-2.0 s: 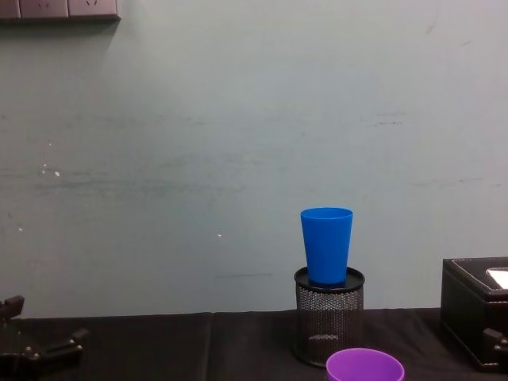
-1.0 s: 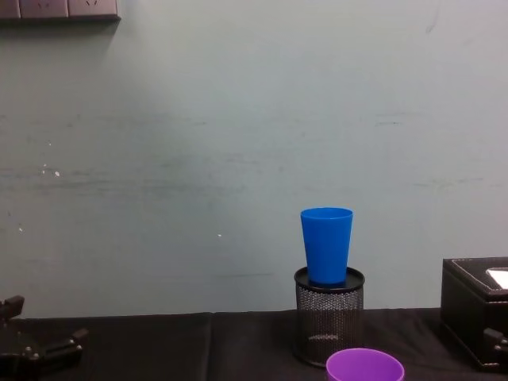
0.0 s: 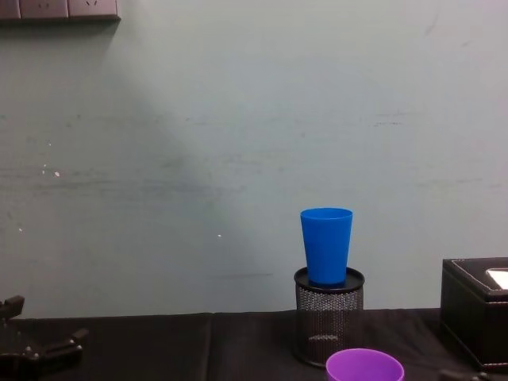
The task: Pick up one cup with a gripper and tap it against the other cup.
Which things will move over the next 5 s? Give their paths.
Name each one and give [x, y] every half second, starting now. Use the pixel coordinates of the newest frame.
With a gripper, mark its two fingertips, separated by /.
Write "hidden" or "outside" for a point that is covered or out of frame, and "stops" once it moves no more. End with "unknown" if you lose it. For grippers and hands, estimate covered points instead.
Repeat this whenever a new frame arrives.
purple plastic cup: [365, 375] [365, 375] [365, 375] [364, 346] [362, 316] [361, 297] [361, 284] [360, 270] stops
right gripper: [383, 379]/[443, 377] [333, 379]/[395, 362] [324, 379]/[379, 355] [325, 340]/[380, 316] [327, 299]/[382, 277] [327, 274]/[382, 253] [326, 261]/[382, 240] [325, 247]/[381, 227] stops

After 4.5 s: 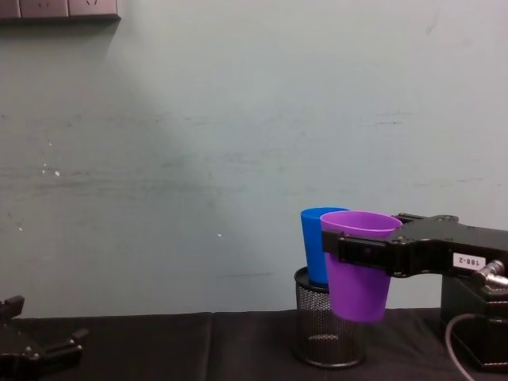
purple plastic cup: [360, 265] [359, 268] [358, 271] [357, 274] [343, 270] [332, 263] [327, 251] [324, 242] [323, 238] stops
right gripper: [325, 241]/[381, 222] [324, 244]/[380, 225] [324, 247]/[380, 228] [323, 249]/[379, 230] [311, 249]/[362, 233] [302, 244]/[349, 230] [298, 232]/[344, 219] [296, 222]/[340, 211] [295, 218]/[339, 207] stops

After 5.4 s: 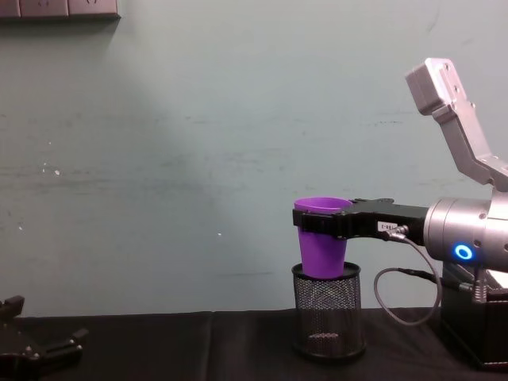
purple plastic cup: [322, 237] [322, 237] [322, 237] [322, 237] [322, 237] [322, 237] [322, 237] [322, 237] [326, 254] [336, 294] [346, 335]
right gripper: [294, 217]/[338, 206] [294, 217]/[338, 206] [294, 217]/[338, 206] [294, 217]/[338, 206] [294, 217]/[338, 206] [294, 217]/[338, 206] [294, 217]/[338, 206] [294, 217]/[338, 206] [297, 235]/[343, 222] [304, 277]/[355, 260] [310, 320]/[367, 298]

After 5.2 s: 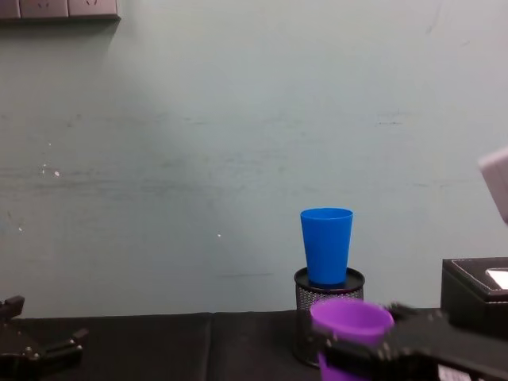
purple plastic cup: [350, 352] [370, 366] [374, 371] [372, 373] stops
right gripper: [313, 337]/[371, 314] [332, 367]/[389, 343] [336, 378]/[392, 354] [330, 379]/[391, 351] [358, 359]/[426, 333] [410, 323]/[483, 306] [427, 317]/[502, 302] stops

